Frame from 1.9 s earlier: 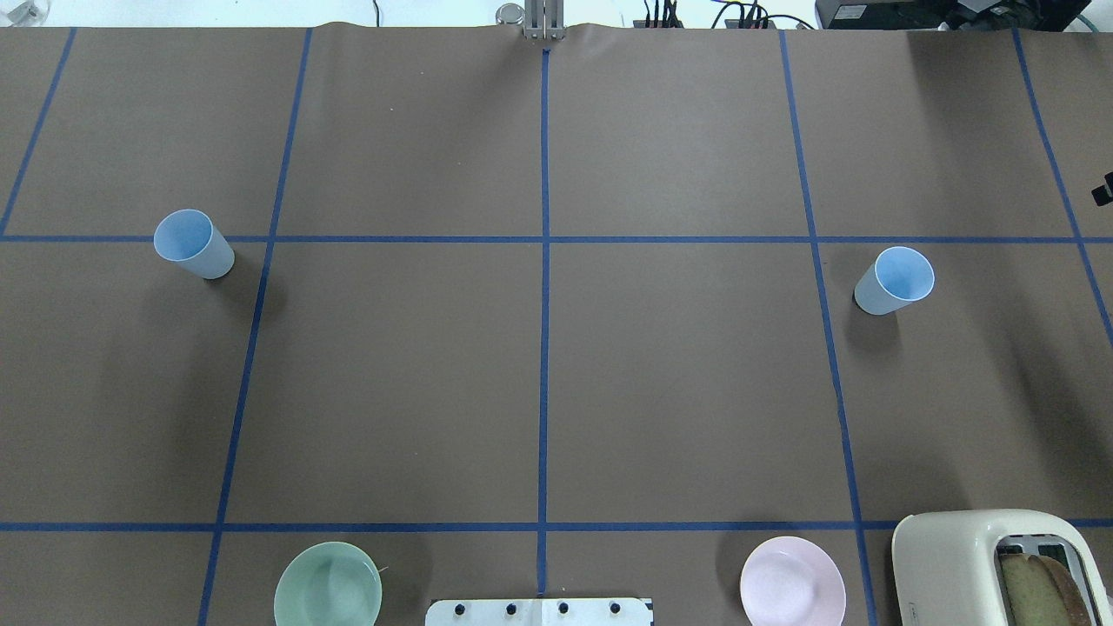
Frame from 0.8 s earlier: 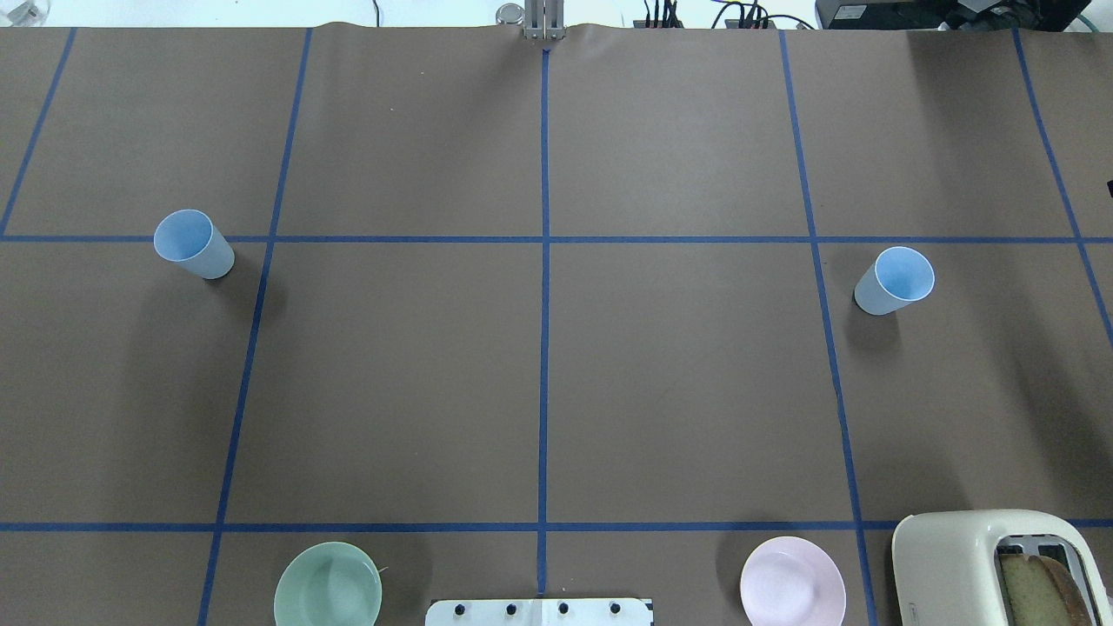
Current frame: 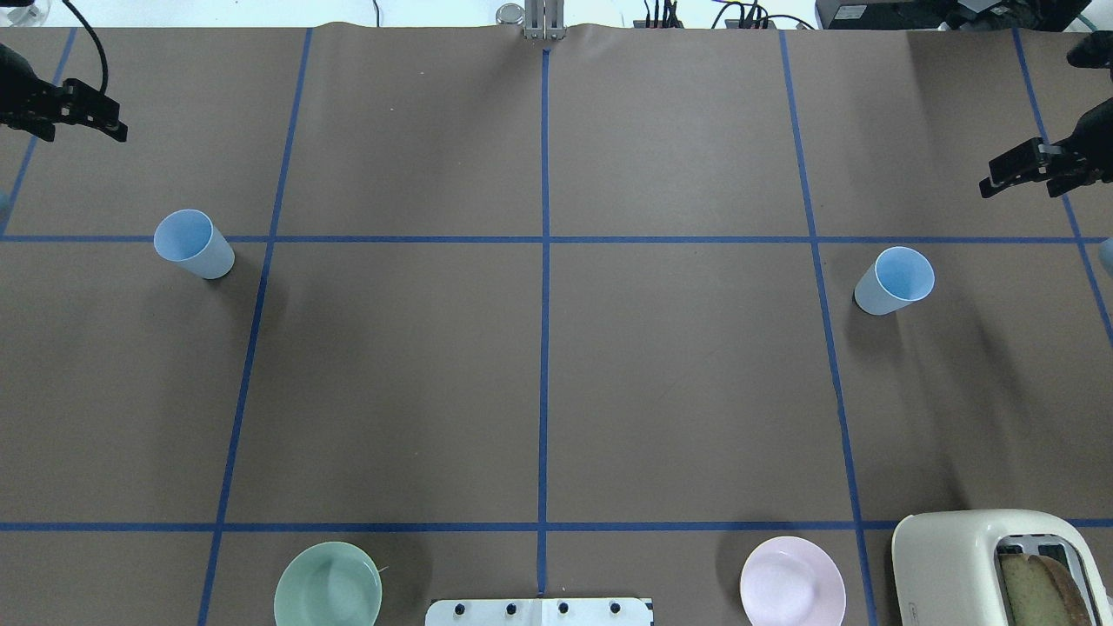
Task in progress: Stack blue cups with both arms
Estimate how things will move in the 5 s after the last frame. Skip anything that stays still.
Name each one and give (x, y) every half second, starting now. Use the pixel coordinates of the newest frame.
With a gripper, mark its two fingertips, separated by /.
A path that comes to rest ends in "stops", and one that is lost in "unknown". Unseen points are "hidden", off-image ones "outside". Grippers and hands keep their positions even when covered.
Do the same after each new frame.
light blue cup: (193, 243) (193, 243) (193, 243) (193, 243) (193, 243) (203, 238) (239, 218) (282, 203) (385, 235) (419, 248) (430, 253)
robot's left gripper: (55, 135)/(122, 136) (106, 174)/(169, 173) (120, 211)/(181, 212) (128, 234)/(188, 237) (131, 239)/(185, 242) (159, 242)/(175, 243) (184, 236)/(185, 237) (253, 200)/(255, 200) (366, 239)/(368, 239) (393, 251)/(395, 250) (395, 251)/(397, 250)
robot's right gripper: (986, 191)/(1049, 189) (990, 215)/(1050, 213) (988, 223)/(1048, 224) (987, 230)/(1047, 231) (987, 230)/(1046, 231) (985, 232)/(1045, 233) (975, 243)/(1034, 244) (922, 256)/(981, 255) (901, 256)/(959, 255) (902, 265)/(959, 263) (904, 275)/(937, 273)

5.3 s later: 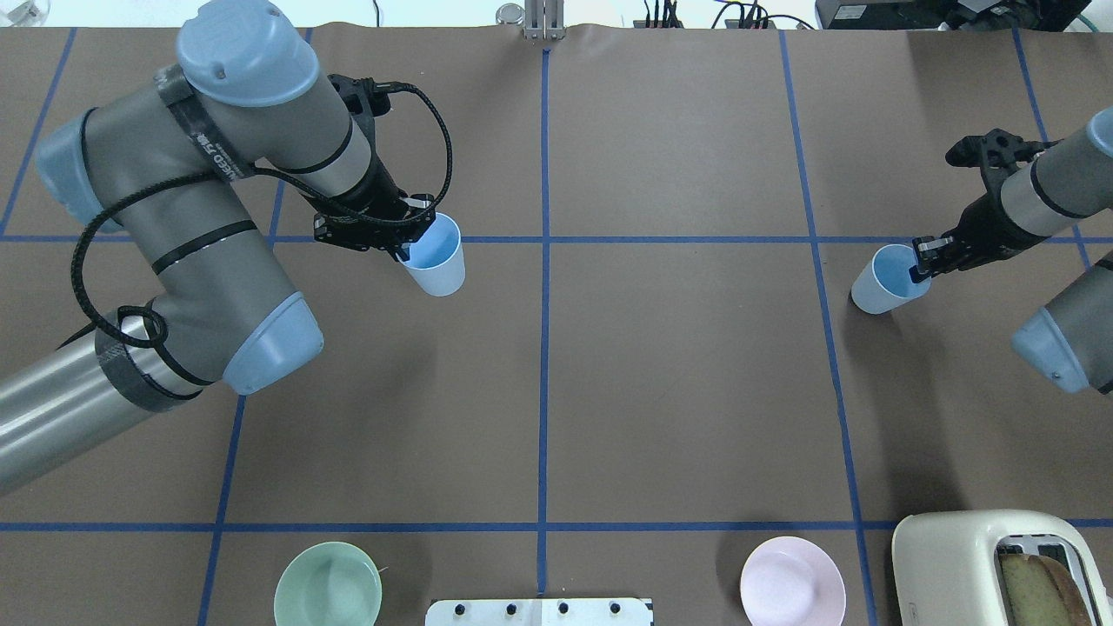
light blue cup: (433, 254) (507, 290) (545, 311) stops
light blue cup: (890, 278) (866, 237) (842, 197) (831, 183) (788, 194) (692, 230) (596, 266) (558, 284) (555, 291) (553, 298) (552, 304)
robot's left gripper: (405, 254)/(407, 254) (481, 292)/(483, 292) (521, 308)/(523, 308) (524, 312)/(527, 311) (448, 271)/(503, 264) (231, 203)/(301, 207) (115, 191)/(184, 205) (94, 205)/(160, 222) stops
robot's right gripper: (910, 277)/(919, 276) (892, 240)/(894, 240) (863, 191)/(865, 192) (860, 187)/(862, 187) (819, 182)/(821, 182) (686, 221)/(688, 222) (598, 278)/(600, 278) (590, 292)/(592, 292) (588, 300)/(590, 301) stops

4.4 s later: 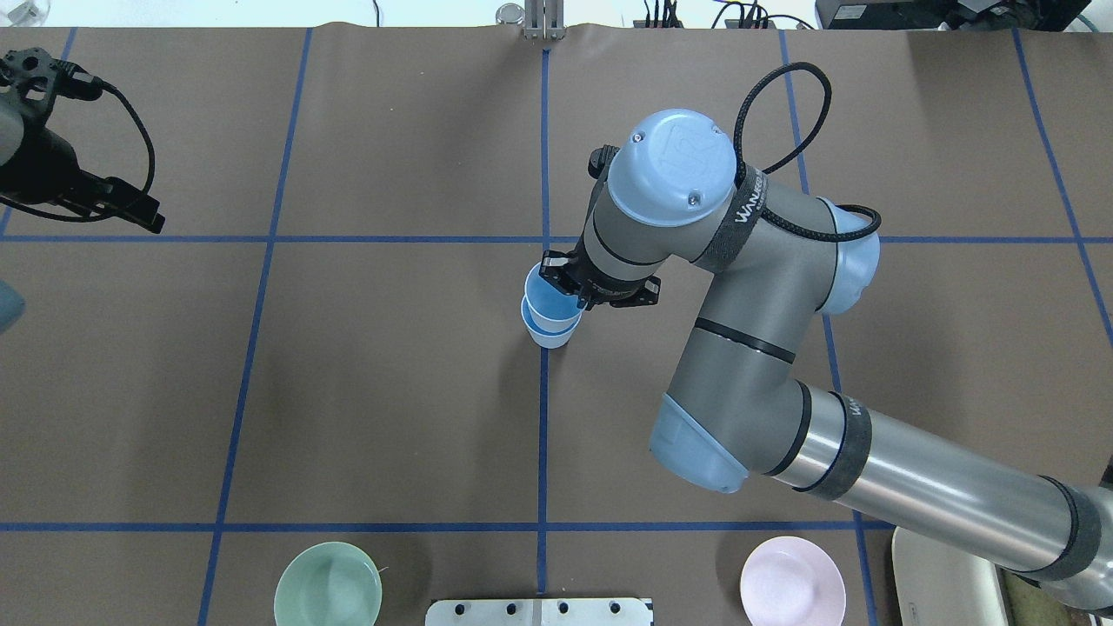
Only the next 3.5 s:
robot's left gripper: (93, 210)/(159, 226) (93, 211)/(159, 226) (94, 211)/(160, 226) (67, 196)/(132, 214) outside/(4, 176) outside outside outside
robot's right gripper: (584, 303)/(587, 303) (580, 301)/(582, 302) (565, 289)/(600, 297) (659, 199)/(729, 207) (907, 112)/(974, 106) (1099, 88)/outside outside outside

